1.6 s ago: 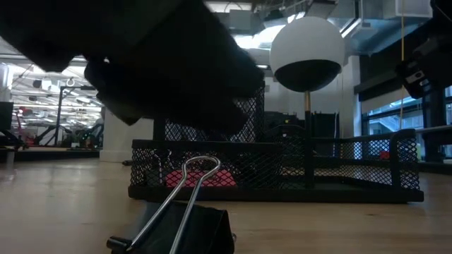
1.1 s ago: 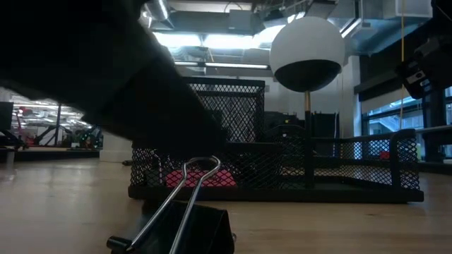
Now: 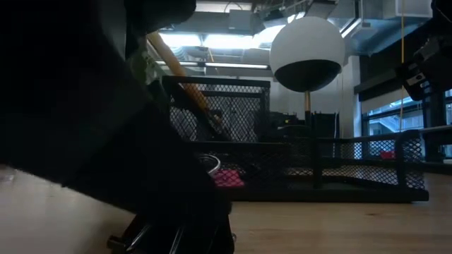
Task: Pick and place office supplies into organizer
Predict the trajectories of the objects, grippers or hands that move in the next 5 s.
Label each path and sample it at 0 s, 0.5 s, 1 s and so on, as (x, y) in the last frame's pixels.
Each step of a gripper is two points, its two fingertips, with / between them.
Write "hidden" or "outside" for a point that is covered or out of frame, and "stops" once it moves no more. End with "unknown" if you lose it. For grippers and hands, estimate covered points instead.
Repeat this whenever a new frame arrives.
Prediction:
large black binder clip: (177, 220) (170, 218) (164, 215) (189, 160) (214, 104) (222, 90) (217, 104) (212, 119) (222, 146) (233, 168) (233, 168)
robot's left gripper: (220, 216)/(218, 220) (224, 213)/(223, 214) (224, 201)/(224, 201) (257, 121)/(257, 121) (262, 28)/(262, 28) (246, 84)/(246, 84) (240, 86)/(240, 86) (231, 114)/(231, 114) (231, 114)/(228, 120) (249, 72)/(248, 80) outside

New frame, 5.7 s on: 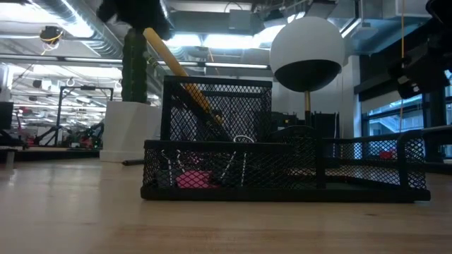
black pen: (157, 162) (157, 162) (157, 162) (157, 162) (157, 162) (158, 162) (158, 162) (157, 139) (179, 82) (211, 35) (216, 47)
robot's left gripper: (168, 38)/(172, 36) (151, 93)/(161, 94) (141, 117)/(153, 119) (127, 150)/(140, 155) (120, 168)/(132, 173) (125, 169)/(132, 172) (130, 168)/(131, 169) (136, 144)/(137, 145) (155, 97)/(155, 98) (187, 43)/(186, 46) (197, 37)/(195, 41)
robot's right gripper: outside/(419, 71) outside/(410, 72) (448, 37)/(398, 65) (442, 40)/(394, 68) (443, 44)/(395, 71) (443, 45)/(395, 72) (443, 45)/(395, 71) (443, 46)/(395, 72) (443, 48)/(394, 70) (438, 50)/(390, 68) (431, 50)/(386, 68)

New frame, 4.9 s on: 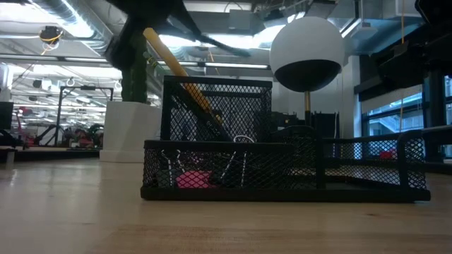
large black binder clip: (233, 168) (231, 168) (230, 168) (230, 168) (230, 168) (230, 168) (227, 168) (215, 168) stops
black pen: (216, 44) (216, 56) (218, 48) (208, 47) (208, 60) (212, 66) (223, 72) (240, 91) (241, 103) (235, 108) (229, 110)
robot's left gripper: (198, 34)/(196, 38) (195, 40)/(193, 44) (199, 26)/(196, 30) (191, 18)/(188, 22) (198, 32)/(195, 35) (207, 34)/(204, 37) (227, 33)/(224, 36) (249, 46)/(246, 49) (252, 46)/(246, 52) (254, 40)/(246, 49) outside
robot's right gripper: (431, 51)/(386, 69) (431, 49)/(386, 67) (420, 52)/(380, 69) (420, 52)/(380, 69) (420, 52)/(380, 69) (409, 55)/(374, 71) (408, 56)/(373, 70) (408, 57)/(373, 71) (408, 56)/(373, 71) (408, 56)/(373, 71) (404, 53)/(371, 69)

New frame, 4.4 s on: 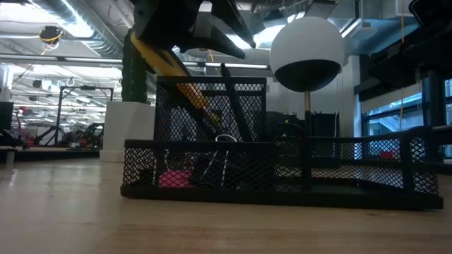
black pen: (237, 107) (230, 109) (226, 111) stops
robot's left gripper: (254, 45)/(245, 53) outside outside (216, 51)/(218, 51) (224, 79)/(225, 80) (219, 116)/(216, 117) (219, 126)/(214, 129) (219, 144)/(213, 148) (215, 152)/(211, 156) (213, 153)/(211, 156) (211, 165)/(210, 167)
robot's right gripper: (408, 57)/(373, 71) (407, 53)/(373, 68) (365, 67)/(347, 82) (352, 88)/(340, 98) (344, 107)/(336, 112) (346, 118)/(339, 122) (348, 122)/(341, 125) (350, 127)/(342, 129) stops

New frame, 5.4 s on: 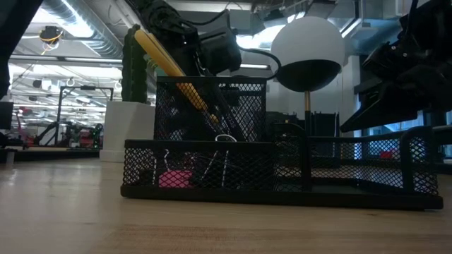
large black binder clip: (215, 168) (215, 168) (215, 168) (212, 167) (207, 165) (172, 166) (179, 170) (186, 172) stops
black mesh desk organizer: (269, 156) (269, 156) (269, 156) (268, 155) (267, 154) (261, 161) (258, 162) stops
black pen: (226, 111) (226, 111) (226, 111) (224, 111) (220, 111) (212, 111) (209, 113) stops
black binder clip: hidden (228, 94) hidden hidden (201, 70) (200, 105) (196, 142) (195, 164) stops
robot's left gripper: (214, 164)/(214, 165) (230, 113)/(230, 113) outside outside (195, 64)/(195, 64) (195, 95)/(195, 94) (193, 111)/(193, 111) (206, 88)/(205, 85) outside (217, 24)/(218, 23) (199, 87)/(200, 86)

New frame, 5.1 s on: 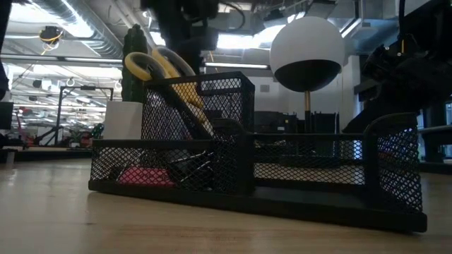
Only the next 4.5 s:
robot's left gripper: (198, 92)/(199, 92) (198, 127)/(199, 127) (195, 152)/(196, 153) (202, 147)/(203, 147) (195, 153)/(196, 153) (199, 169)/(200, 170) (209, 170)/(210, 171) stops
robot's right gripper: (350, 128)/(344, 133) (335, 113)/(333, 118) (321, 96)/(321, 100) (319, 100)/(320, 102) (318, 100)/(319, 102) (317, 100)/(318, 102) (299, 126)/(298, 118) (263, 159)/(258, 141) (251, 166)/(242, 147) (252, 170)/(242, 152)

